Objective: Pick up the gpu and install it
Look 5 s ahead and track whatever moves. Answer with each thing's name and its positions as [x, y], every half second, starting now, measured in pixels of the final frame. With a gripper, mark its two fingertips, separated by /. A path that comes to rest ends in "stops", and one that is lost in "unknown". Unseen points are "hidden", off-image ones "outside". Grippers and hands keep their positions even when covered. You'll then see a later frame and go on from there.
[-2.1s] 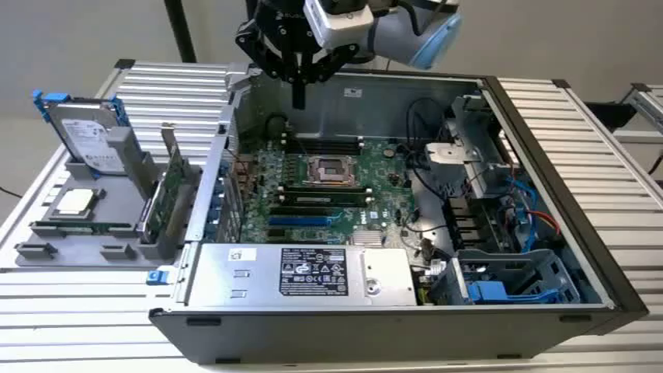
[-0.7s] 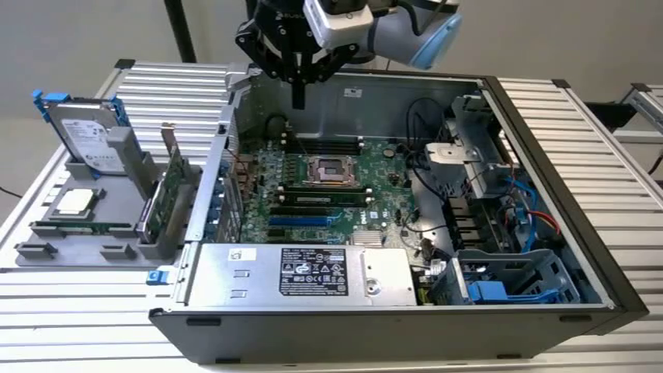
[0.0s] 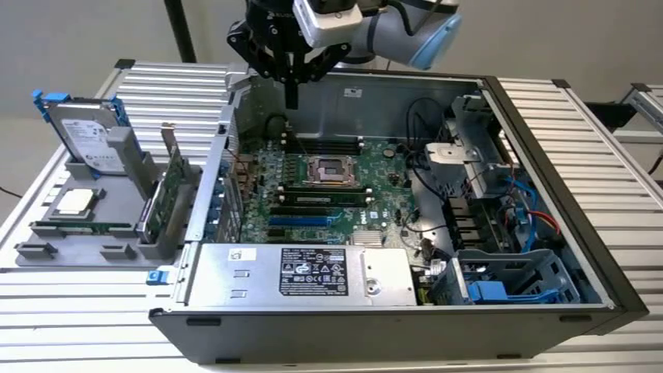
gripper: [292, 106]/[292, 106] [287, 105]/[287, 105] [284, 105]/[284, 105] [281, 105]/[281, 105] [277, 105]/[277, 105] [274, 105]/[274, 105] [270, 105]/[270, 105] [267, 105]/[267, 105] [265, 105]/[265, 105] stops

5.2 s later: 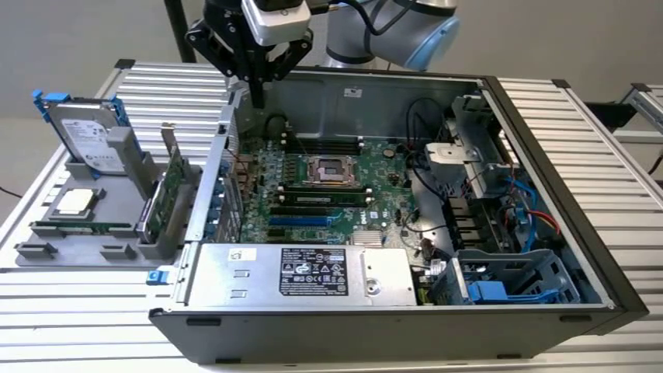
gripper: [259, 105]/[259, 105] [259, 105]/[259, 105] [258, 105]/[258, 105] [255, 105]/[255, 105] [247, 104]/[247, 104] [241, 104]/[241, 104] [235, 104]/[235, 104] [230, 104]/[230, 104] [225, 104]/[225, 104] [217, 104]/[217, 104] [209, 104]/[209, 104]

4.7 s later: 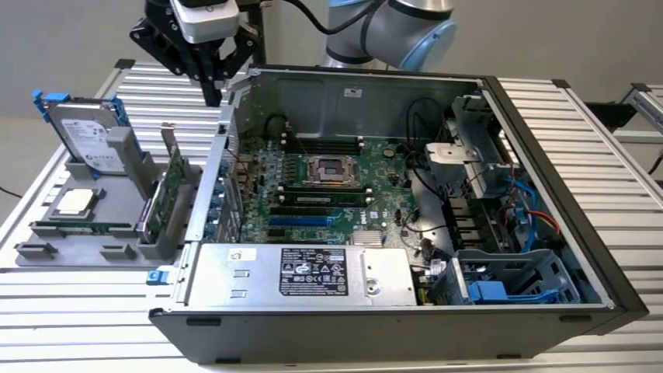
gripper: [214, 104]/[214, 104] [205, 103]/[205, 103] [197, 103]/[197, 103] [187, 103]/[187, 103] [181, 103]/[181, 103] [174, 103]/[174, 103] [168, 102]/[168, 102] [162, 102]/[162, 102] [156, 102]/[156, 102] [147, 102]/[147, 102] [140, 102]/[140, 102]

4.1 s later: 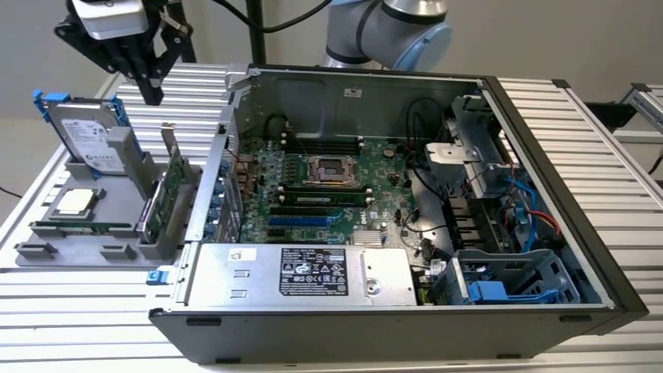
gripper: [154, 102]/[154, 102] [146, 102]/[146, 102] [138, 102]/[138, 102] [131, 101]/[131, 101] [126, 101]/[126, 101] [125, 101]/[125, 101] [124, 101]/[124, 101] [124, 101]/[124, 101] [157, 94]/[81, 90] stops

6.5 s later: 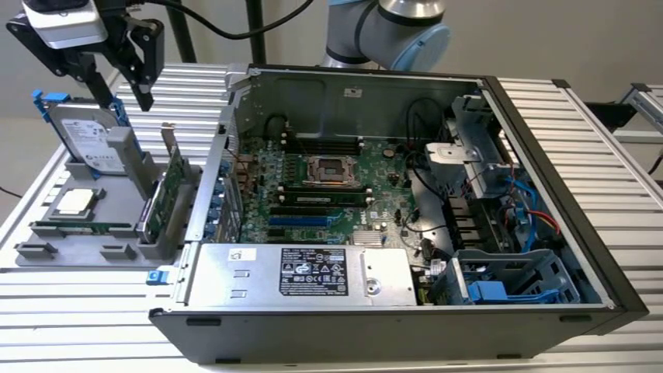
gripper: [160, 101]/[85, 97] [161, 103]/[86, 99] [162, 104]/[87, 100] [163, 105]/[88, 101] [164, 107]/[90, 103] [165, 110]/[91, 105] [166, 112]/[92, 107] stops

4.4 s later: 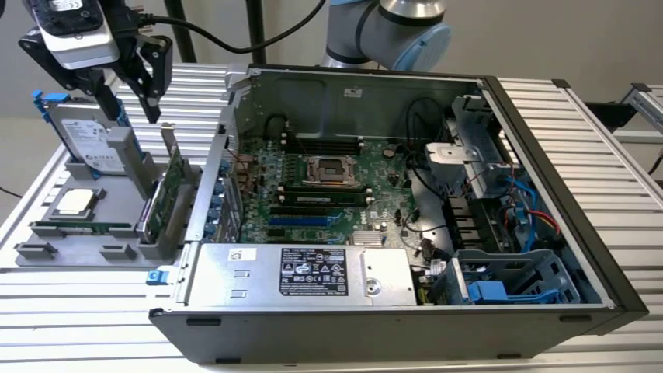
gripper: [167, 113]/[93, 109] [167, 115]/[93, 111] [167, 118]/[93, 113] [168, 120]/[94, 116] [168, 122]/[95, 118] [169, 124]/[95, 120] [169, 126]/[95, 122] [169, 128]/[96, 124] [170, 131]/[97, 127] [170, 135]/[98, 131] [171, 139]/[100, 135]

